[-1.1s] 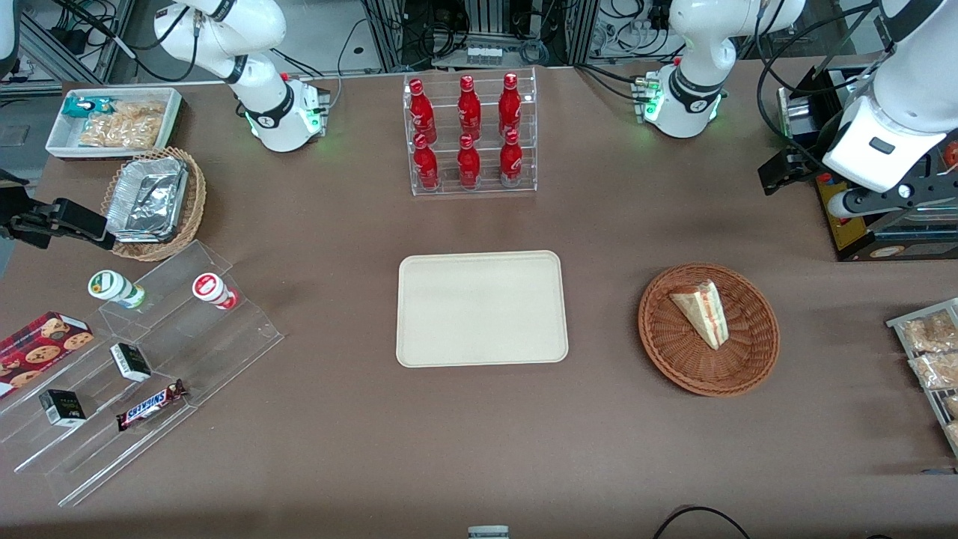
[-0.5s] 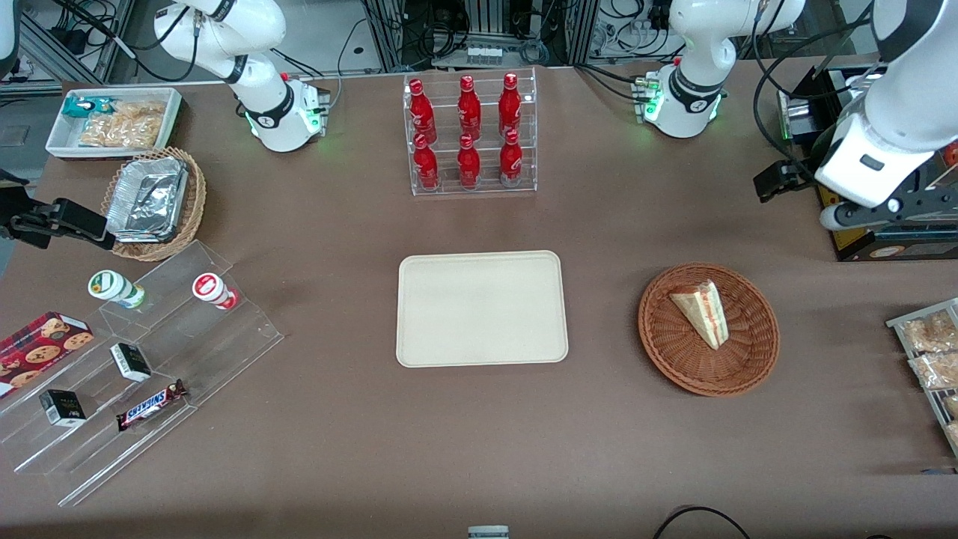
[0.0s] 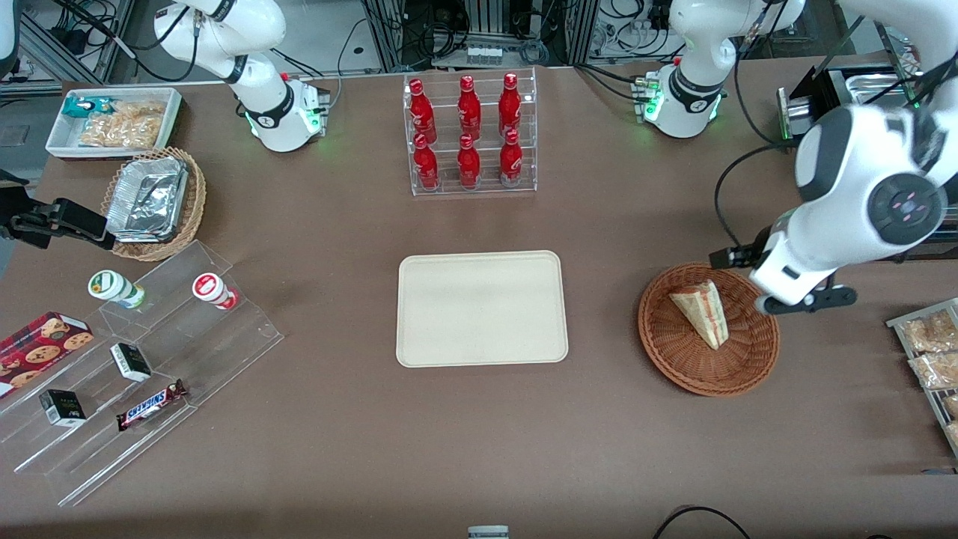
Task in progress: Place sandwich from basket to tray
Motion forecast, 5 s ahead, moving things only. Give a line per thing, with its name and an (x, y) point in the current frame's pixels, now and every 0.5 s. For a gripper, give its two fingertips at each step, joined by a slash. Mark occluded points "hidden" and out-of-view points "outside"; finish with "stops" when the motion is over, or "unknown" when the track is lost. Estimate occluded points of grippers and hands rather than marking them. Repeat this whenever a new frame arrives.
triangular sandwich: (702, 313) (702, 313) (702, 313) (702, 313) (702, 313) (703, 319) (644, 307) (545, 290) (499, 291) (488, 296) (485, 295)
gripper: (718, 265)/(769, 258) (694, 293)/(737, 281) (677, 303)/(715, 288) (684, 304)/(720, 288) (686, 307)/(708, 296) (700, 310)/(707, 306) (640, 286)/(647, 285) (527, 258)/(534, 258) (495, 270)/(503, 269) (478, 278)/(491, 277) (463, 287)/(502, 281)

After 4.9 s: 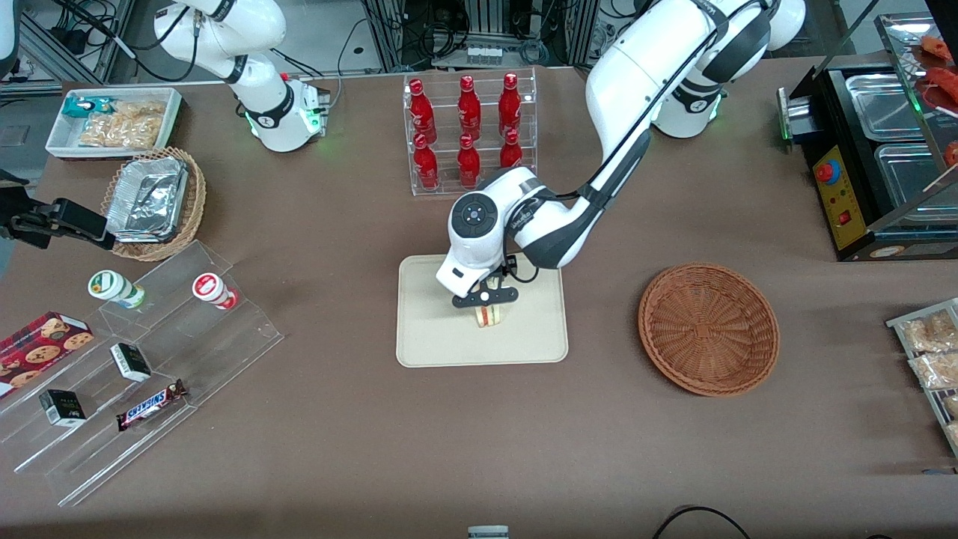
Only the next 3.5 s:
gripper: (464, 283)/(500, 278) (477, 299)/(520, 290) (592, 306)/(641, 292) (722, 249)/(780, 240) (787, 169)/(852, 157) (774, 194)/(836, 184) (770, 197)/(830, 188) unknown

